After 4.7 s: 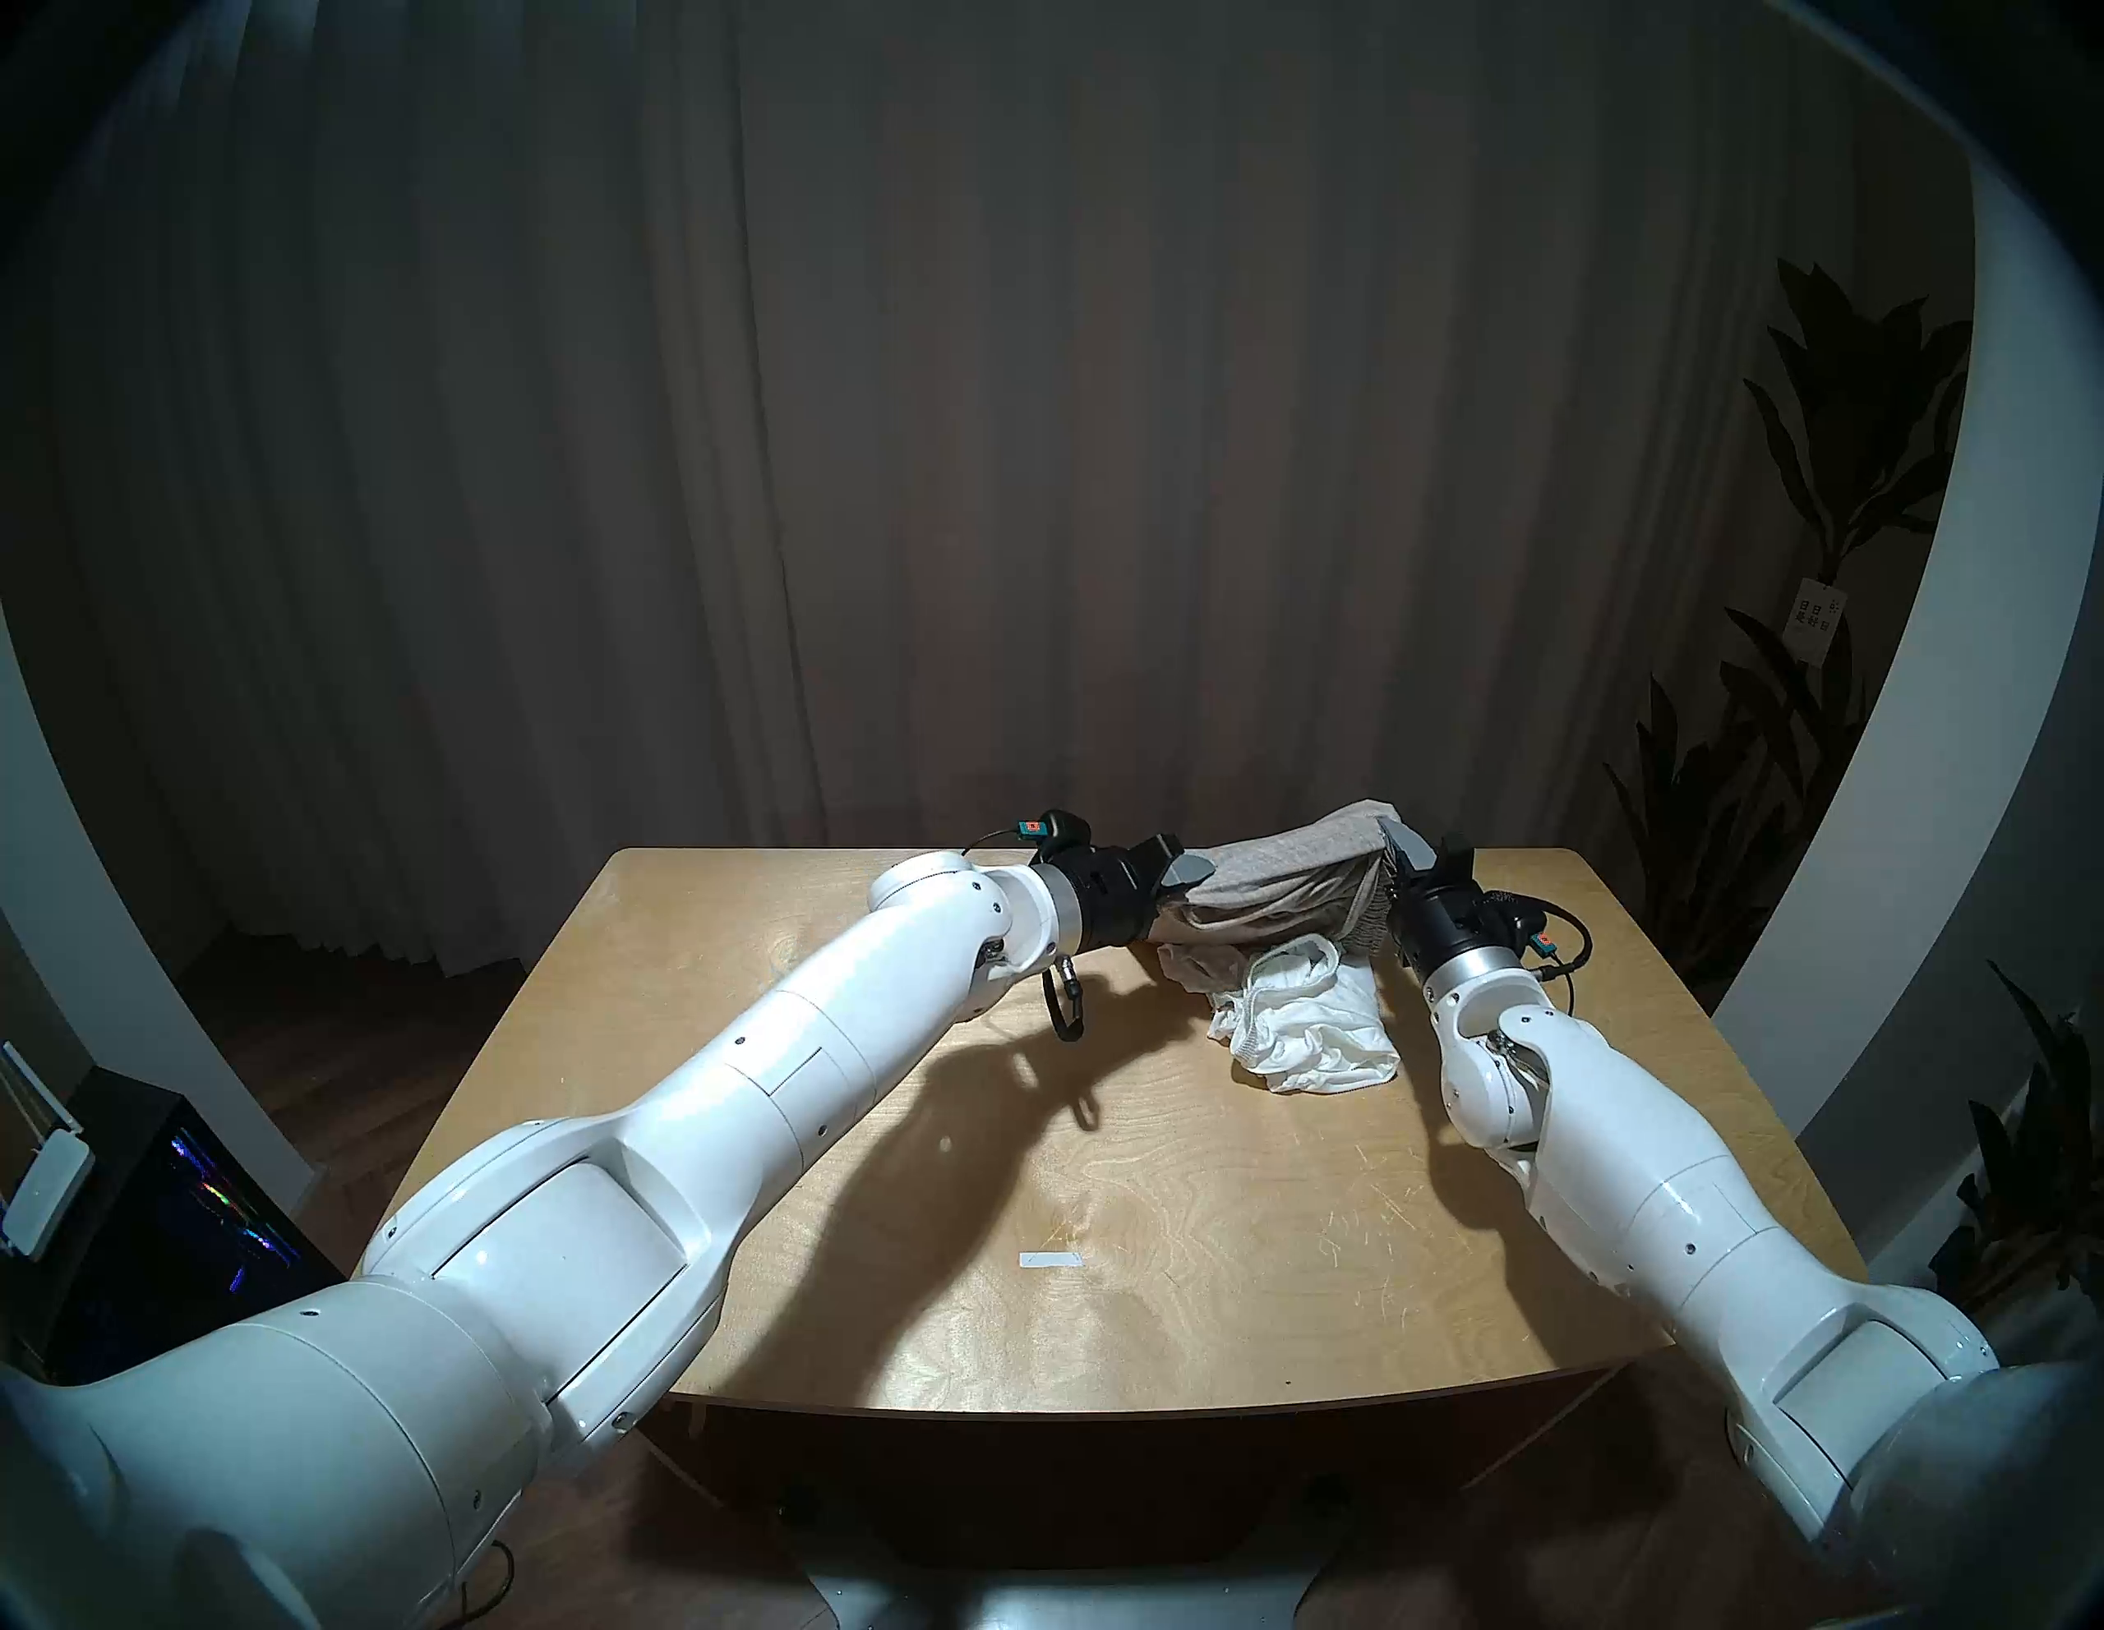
folded gray drawstring pants: [1282, 884] [1292, 914] [1299, 943] [1322, 974] [1342, 999] stops
crumpled white garment: [1302, 1012] [1312, 1022] [1322, 1045] [1343, 1058] [1361, 1068] stops
robot's left gripper: [1212, 877]/[1216, 873] [1213, 919]/[1217, 916] [1223, 965]/[1227, 962] [1142, 1034]/[1169, 1017] [1094, 1030]/[1154, 989] [1067, 980]/[1125, 936] [1005, 922]/[1067, 887] [876, 904]/[951, 884] [796, 897]/[882, 894] [736, 849]/[827, 853] [699, 829]/[793, 835]
robot's right gripper: [1385, 820]/[1385, 818] [1407, 868]/[1408, 866] [1435, 930]/[1436, 928] [1478, 992]/[1479, 990] [1469, 1053]/[1476, 1013] [1508, 1048]/[1516, 980] [1619, 897]/[1621, 839] [1684, 772]/[1673, 730] [1684, 762]/[1655, 740] [1669, 775]/[1625, 766] [1707, 790]/[1650, 775]

